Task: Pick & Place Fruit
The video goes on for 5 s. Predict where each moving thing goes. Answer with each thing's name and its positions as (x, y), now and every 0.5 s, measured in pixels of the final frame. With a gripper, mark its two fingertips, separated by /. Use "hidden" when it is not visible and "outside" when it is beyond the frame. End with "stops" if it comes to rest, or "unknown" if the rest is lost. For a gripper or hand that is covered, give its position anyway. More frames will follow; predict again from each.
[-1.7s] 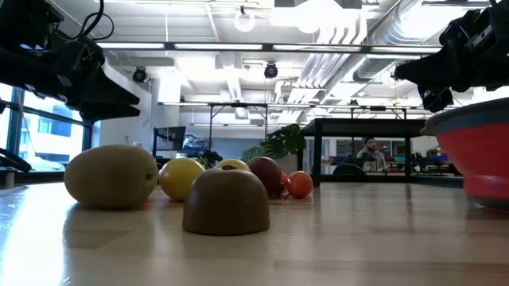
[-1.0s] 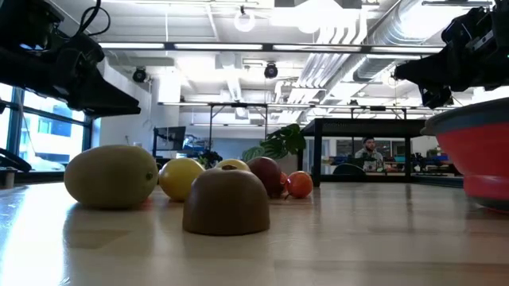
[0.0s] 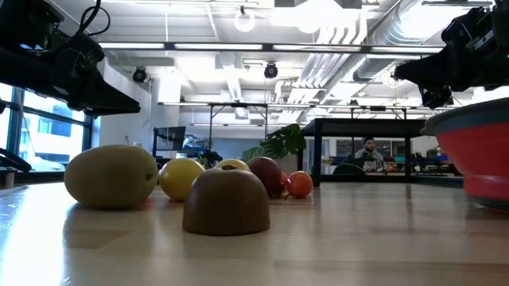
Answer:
robot's right gripper: (396, 73)/(396, 73) (396, 73)/(396, 73) (396, 73)/(396, 73) (396, 73)/(396, 73) (397, 73)/(397, 73) (399, 71)/(399, 71) (399, 64)/(399, 64) (398, 64)/(398, 64) (395, 56)/(395, 57) (388, 62)/(388, 62) (396, 56)/(396, 56)

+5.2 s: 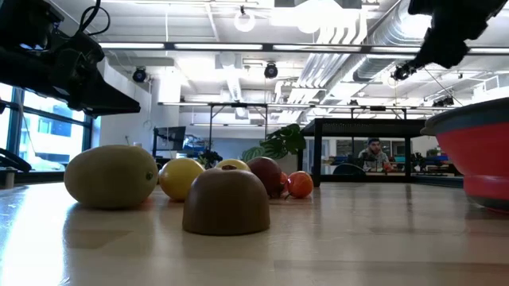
red bowl with grey rim: (497, 153) (497, 153) (497, 153) (497, 153) (497, 153) (497, 153) (497, 153) (497, 153) (497, 151) (496, 151) (479, 131)
robot's right gripper: (414, 69)/(414, 69) (488, 96)/(488, 96) outside outside outside outside outside outside outside stops

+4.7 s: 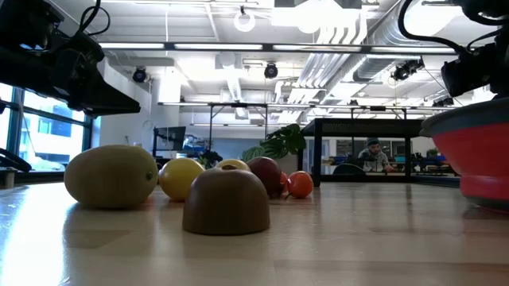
red bowl with grey rim: (495, 152) (468, 117) (441, 83) (396, 48) (362, 48) (359, 74) (357, 88) (355, 93) (357, 98) (360, 100) (360, 100)
robot's right gripper: outside outside (484, 97)/(484, 98) (407, 52)/(408, 53) (382, 37)/(383, 38) (391, 61)/(391, 61) (389, 88)/(390, 88) (390, 93)/(391, 93) (384, 92)/(391, 93) (376, 88)/(383, 89) (368, 54)/(369, 55)

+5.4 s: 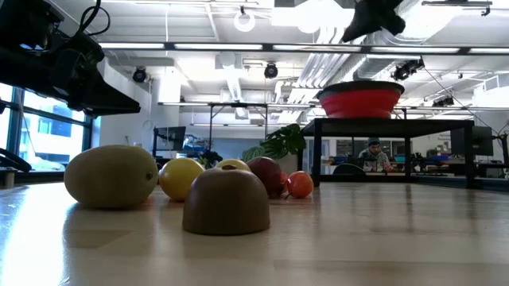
robot's right gripper: (342, 41)/(343, 41) (332, 65)/(332, 65) (338, 65)/(338, 65) (348, 52)/(348, 52) (347, 73)/(347, 74) (347, 75)/(347, 75) (352, 53)/(352, 53) (312, 62)/(312, 62) (285, 66)/(285, 66) (268, 29)/(268, 29) (275, 45)/(275, 45)

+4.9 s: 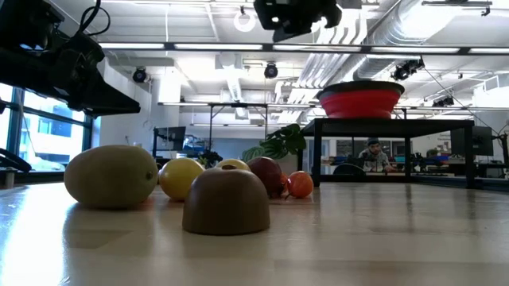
red bowl with grey rim: (360, 100) (360, 100) (360, 100) (361, 100) (373, 100) (382, 100) (390, 99) stops
robot's right gripper: (276, 40)/(276, 40) (272, 66)/(272, 66) (288, 93)/(288, 93) (306, 103)/(306, 103) (325, 107)/(325, 107) (341, 108)/(341, 108) (361, 106)/(361, 106) (369, 106)/(369, 106) (367, 107)/(367, 107) (323, 100)/(323, 100) (316, 38)/(316, 38)

